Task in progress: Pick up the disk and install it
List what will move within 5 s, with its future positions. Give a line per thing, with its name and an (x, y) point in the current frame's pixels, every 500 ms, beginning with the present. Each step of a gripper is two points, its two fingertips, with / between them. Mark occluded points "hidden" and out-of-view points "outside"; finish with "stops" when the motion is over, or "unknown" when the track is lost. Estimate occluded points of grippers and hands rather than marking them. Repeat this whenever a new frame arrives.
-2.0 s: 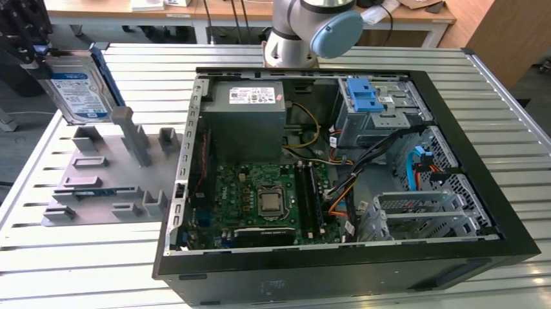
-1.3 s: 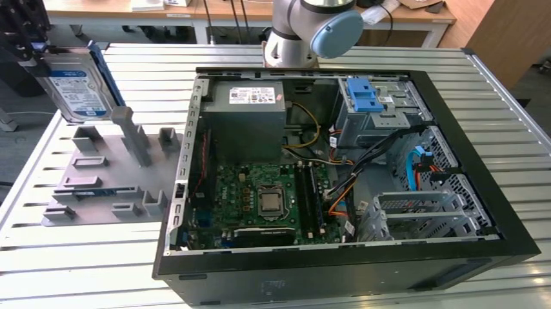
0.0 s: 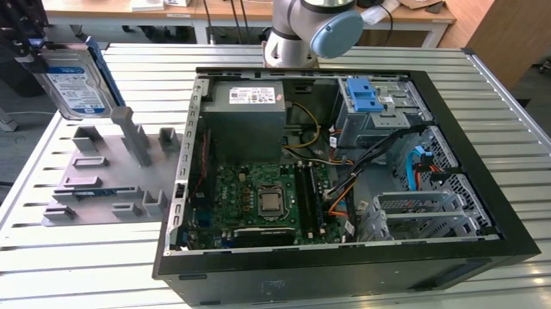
hard disk in blue caddy: (78, 81) (78, 79) (77, 77) (76, 75) (74, 73) (73, 71) (71, 69) (70, 67) (69, 64) (68, 62) (66, 60)
robot gripper: (38, 70)/(43, 63) (37, 68)/(42, 61) (35, 66)/(41, 59) (33, 63)/(39, 57) (31, 61)/(37, 54) (30, 58)/(35, 51) (28, 56)/(33, 49) (26, 53)/(31, 46) (24, 50)/(29, 43) (22, 48)/(27, 41) (20, 45)/(25, 38)

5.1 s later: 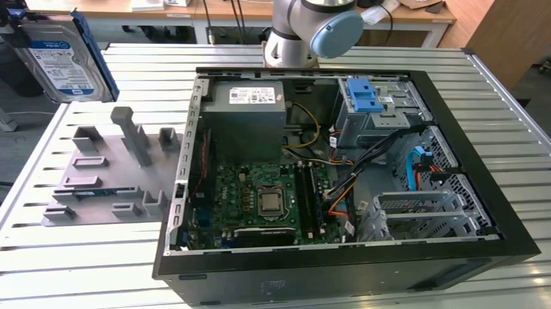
hard disk in blue caddy: (65, 59) (64, 57) (63, 54) (61, 52) (60, 49) (58, 47) (57, 44) (55, 42) (54, 39) (52, 35) (51, 33)
robot gripper: (20, 45)/(25, 38) (18, 42)/(23, 35) (16, 38)/(21, 32) (14, 35)/(19, 28) (12, 32)/(17, 25) (10, 30)/(15, 23) (7, 27)/(13, 20) (6, 24)/(11, 17) (3, 20)/(8, 13) (1, 16)/(6, 10) (0, 13)/(3, 6)

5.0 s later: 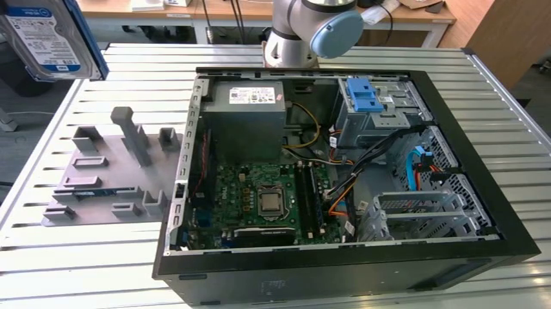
hard disk in blue caddy: (51, 33) (49, 29) (48, 27) (47, 25) (46, 23) (47, 23) (49, 23) (53, 23) (57, 24) (59, 25) (62, 27)
robot gripper: (0, 13)/(3, 6) outside outside outside outside outside outside outside (3, 1)/(8, 0) (5, 3)/(10, 0) (9, 5)/(14, 0)

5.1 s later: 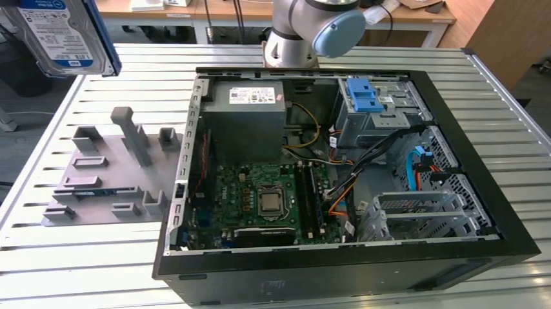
hard disk in blue caddy: (63, 27) (65, 29) (68, 31) (71, 32) (73, 33) (74, 33) (77, 34) (80, 35) (83, 35) (86, 36) (89, 38)
robot gripper: (9, 5)/(15, 0) (12, 6)/(17, 0) (15, 8)/(20, 1) (18, 9)/(23, 2) (20, 10)/(25, 3) (22, 10)/(27, 3) (25, 11)/(30, 5) (28, 12)/(33, 5) (31, 13)/(36, 6) (35, 14)/(40, 7) (38, 15)/(44, 8)

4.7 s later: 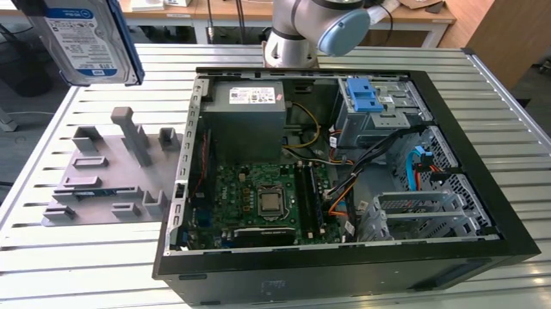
hard disk in blue caddy: (87, 37) (91, 38) (94, 39) (97, 39) (102, 41) (105, 42) (108, 42) (111, 43) (115, 44) (119, 45) (123, 46)
robot gripper: (36, 15)/(41, 8) (40, 15)/(45, 8) (44, 16)/(49, 9) (47, 17)/(53, 10) (52, 18)/(57, 12) (56, 20)/(61, 13) (59, 21)/(65, 14) (64, 21)/(69, 14) (68, 22)/(73, 15) (71, 23)/(77, 16) (76, 25)/(81, 18)

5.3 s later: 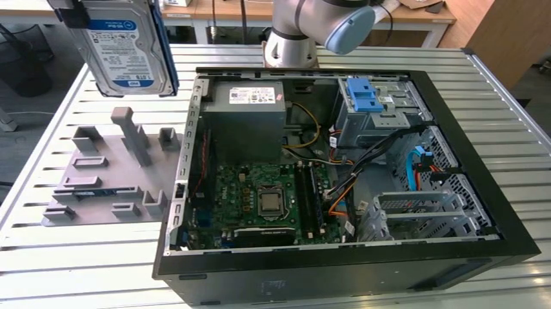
hard disk in blue caddy: (126, 47) (130, 49) (133, 49) (137, 50) (143, 51) (147, 52) (150, 53) (153, 54) (156, 55) (159, 57) (162, 58)
robot gripper: (79, 26)/(84, 19) (84, 27)/(89, 20) (87, 29)/(91, 22) (91, 30)/(96, 23) (98, 31)/(103, 24) (104, 32)/(108, 25) (107, 33)/(111, 26) (111, 35)/(115, 28) (113, 36)/(118, 29) (117, 37)/(121, 30) (120, 38)/(124, 31)

